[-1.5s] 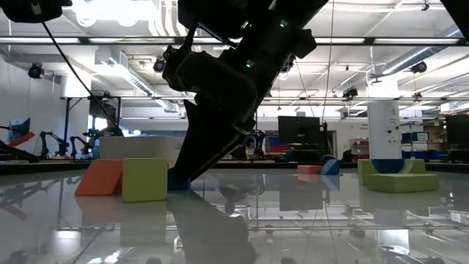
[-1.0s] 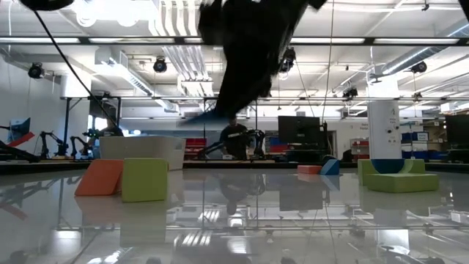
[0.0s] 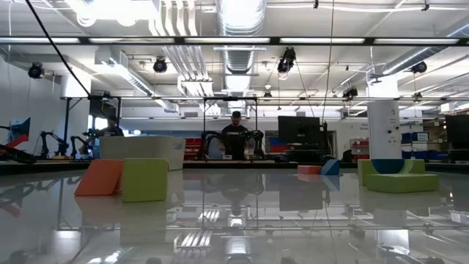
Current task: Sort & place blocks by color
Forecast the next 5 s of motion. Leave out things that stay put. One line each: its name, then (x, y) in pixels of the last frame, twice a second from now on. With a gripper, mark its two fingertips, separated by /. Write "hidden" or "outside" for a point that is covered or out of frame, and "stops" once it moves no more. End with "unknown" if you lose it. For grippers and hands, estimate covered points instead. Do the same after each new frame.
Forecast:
blue wedge block: hidden hidden hidden hidden hidden hidden (155, 96) (150, 128) hidden hidden hidden
robot's left gripper: outside outside outside outside outside outside (163, 78)/(170, 75) (150, 126)/(156, 126) (147, 134)/(160, 135) (160, 106)/(171, 102) (185, 46)/(193, 33)
robot's right gripper: outside outside outside outside outside outside outside outside outside outside/(292, 8) (299, 33)/(317, 53)

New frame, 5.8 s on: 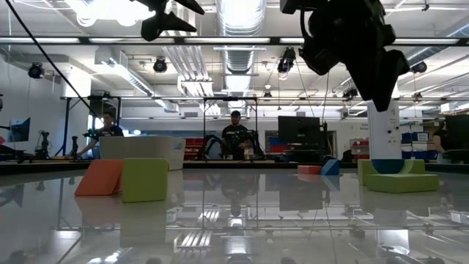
green arch block: (391, 172) (391, 172) (391, 172) (389, 172) (354, 125) (306, 56) hidden hidden hidden hidden hidden
robot's left gripper: (196, 29)/(203, 14) (200, 16)/outside (197, 3)/outside outside outside outside outside outside outside (194, 12)/outside outside
robot's right gripper: (366, 102)/(379, 112) (363, 99)/(366, 114) (364, 155)/(364, 161) (361, 174)/(360, 175) (339, 146)/(340, 150) outside outside outside outside outside outside

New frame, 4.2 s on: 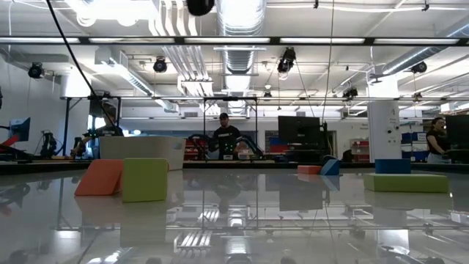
robot's left gripper: outside (115, 17)/(125, 1) outside outside outside outside outside (90, 3)/outside (110, 1)/outside stops
robot's right gripper: outside outside outside outside outside outside outside/(266, 3) outside/(244, 17) (187, 59)/(201, 76) (150, 132)/(167, 141) (148, 161)/(168, 167)

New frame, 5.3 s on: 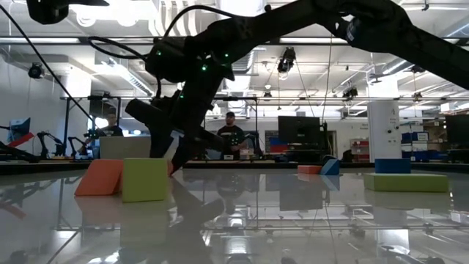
red rectangular block: (159, 169) (205, 96) hidden hidden hidden hidden hidden hidden hidden hidden hidden
robot's right gripper: (153, 165)/(168, 169) (199, 105)/(208, 112) outside outside outside outside outside outside outside outside outside

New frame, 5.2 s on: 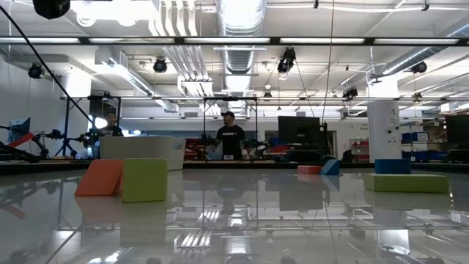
blue rounded block: (393, 169) (393, 169) (393, 169) (384, 161) (362, 141) (341, 121) hidden hidden hidden hidden hidden
robot's right gripper: outside (394, 9)/(403, 28) (364, 114)/(371, 122) (396, 160)/(398, 161) (388, 173)/(390, 174) (373, 158)/(374, 160) (246, 6)/(247, 17) outside outside stops

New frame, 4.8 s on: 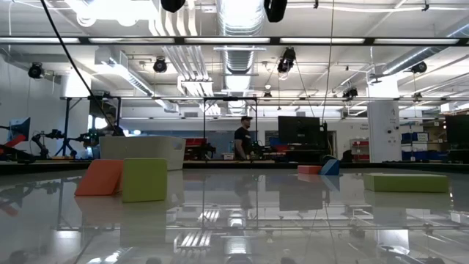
robot's left gripper: outside outside outside outside (148, 80)/(149, 80) (149, 128)/(149, 128) (159, 150)/(172, 149) (146, 154)/(163, 155) (145, 164)/(163, 165) (149, 163)/(161, 164) (153, 159)/(163, 158)
robot's right gripper: outside outside outside outside (295, 19)/(295, 19) stops

